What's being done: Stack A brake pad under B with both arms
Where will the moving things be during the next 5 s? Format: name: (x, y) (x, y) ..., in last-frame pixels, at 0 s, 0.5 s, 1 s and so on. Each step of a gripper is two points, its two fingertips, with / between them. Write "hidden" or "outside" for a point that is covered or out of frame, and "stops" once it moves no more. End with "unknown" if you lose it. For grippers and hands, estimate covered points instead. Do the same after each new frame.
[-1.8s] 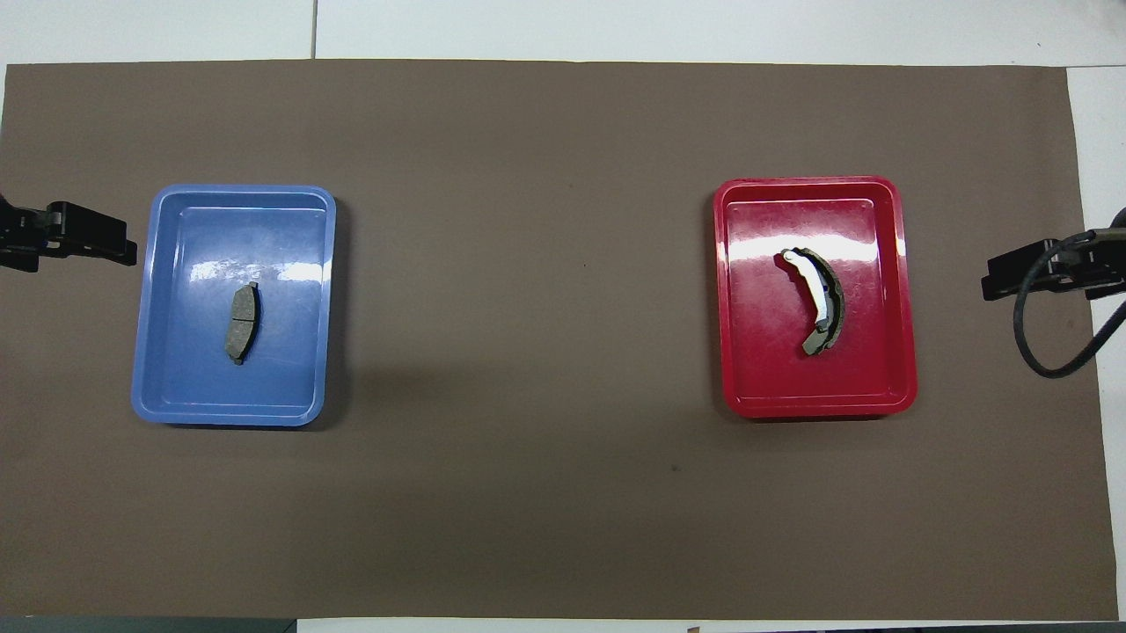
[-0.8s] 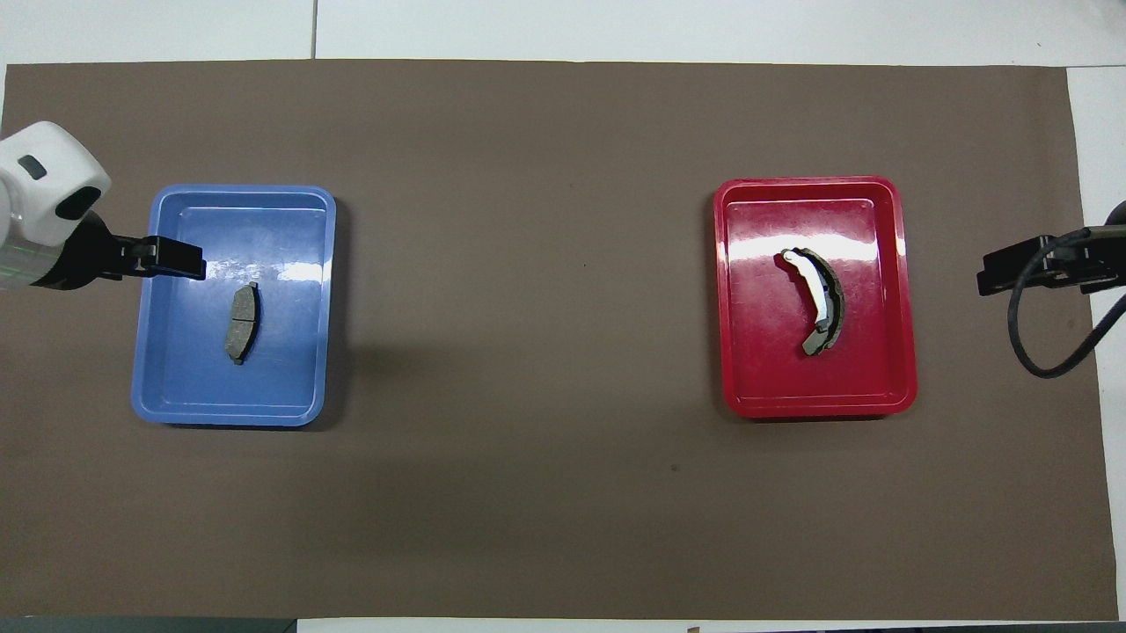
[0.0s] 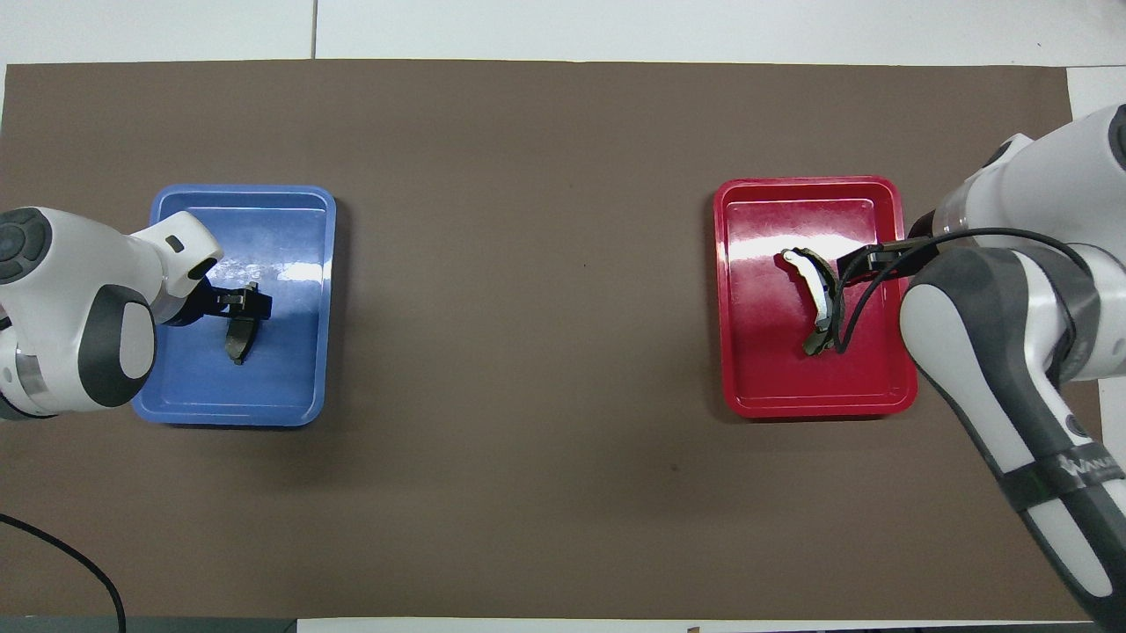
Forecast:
small dark grey brake pad: (243, 324) (243, 324) (240, 321) (194, 273) (306, 259) (469, 312) hidden hidden hidden hidden (600, 318)
curved brake shoe with silver rib: (816, 301) (816, 301) (816, 301) (816, 301) (816, 301) (824, 298) (885, 280) (925, 276) stops
robot's left gripper: (260, 309)/(199, 307) (264, 321)/(219, 320) (254, 320)/(228, 319) (210, 273)/(181, 272) (300, 245)/(268, 247) (488, 299)/(455, 304) (543, 301)/(512, 306) (600, 323)/(573, 328) (616, 327)/(590, 332) (615, 317)/(589, 323) (604, 297)/(568, 305)
robot's right gripper: (920, 273)/(847, 280) (874, 294)/(812, 301) (851, 301)/(798, 306) (842, 302)/(804, 306) (837, 303)/(810, 307) (843, 301)/(816, 306) (893, 282)/(862, 288) (969, 277)/(935, 284) (959, 281)/(925, 288) stops

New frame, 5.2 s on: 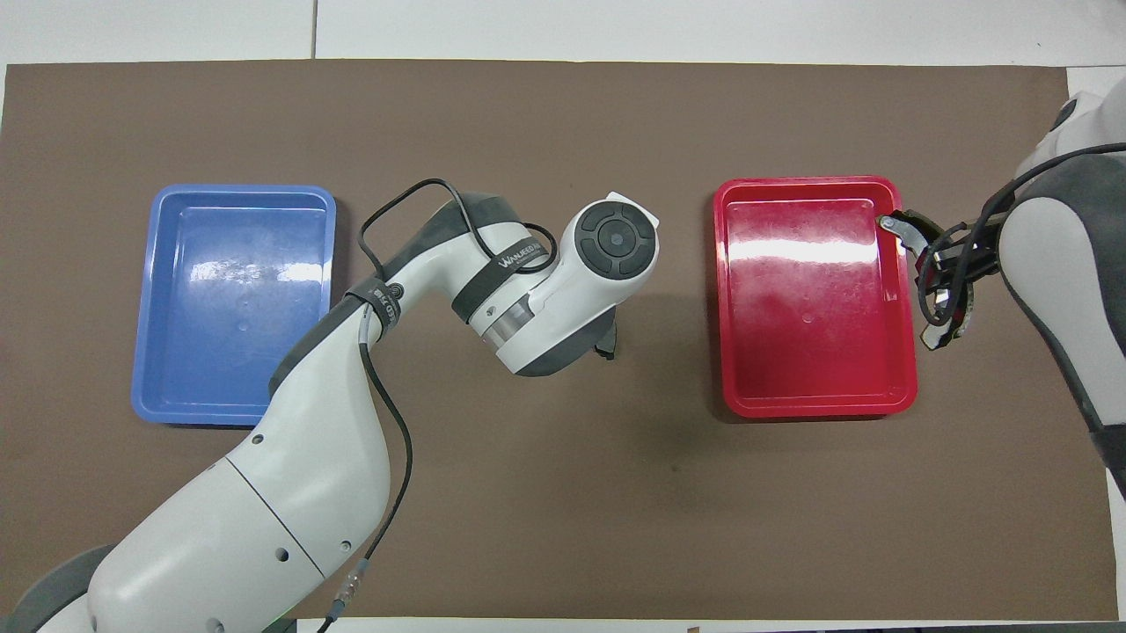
curved brake shoe with silver rib: (927, 280) (913, 278) (759, 266) (631, 281) (604, 305) (605, 312) (603, 316) (601, 321) (600, 326) stops
robot's left gripper: (600, 285)/(552, 296) (559, 245)/(490, 260) (385, 206)/(296, 215) (179, 224)/(82, 227) (151, 252)/(52, 259) (163, 259)/(66, 264) stops
robot's right gripper: (957, 281)/(924, 288) (944, 278)/(911, 286) (791, 266)/(758, 273) (658, 284)/(628, 288) (629, 306)/(602, 310) (631, 312)/(604, 317) (628, 317)/(601, 321) (630, 322)/(603, 326) (627, 329)/(600, 334) (628, 331)/(601, 336) (650, 319)/(589, 329)

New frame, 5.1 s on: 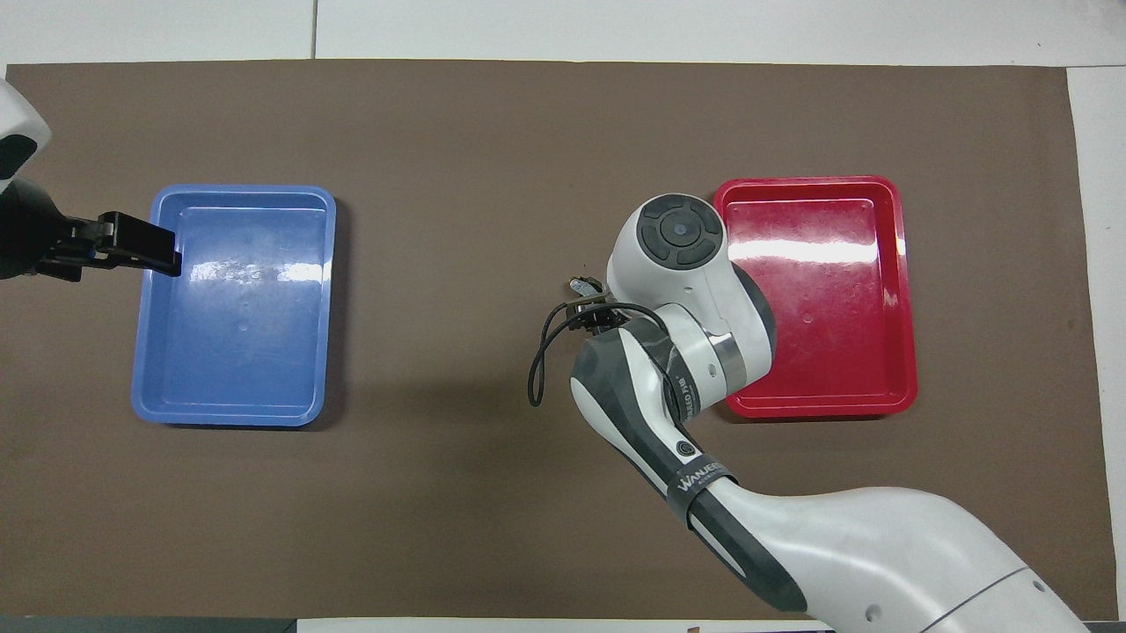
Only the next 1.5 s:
robot's right gripper: (655, 313)/(593, 323) (797, 263)/(725, 262) (991, 267)/(906, 262) (1077, 303)/(983, 303)

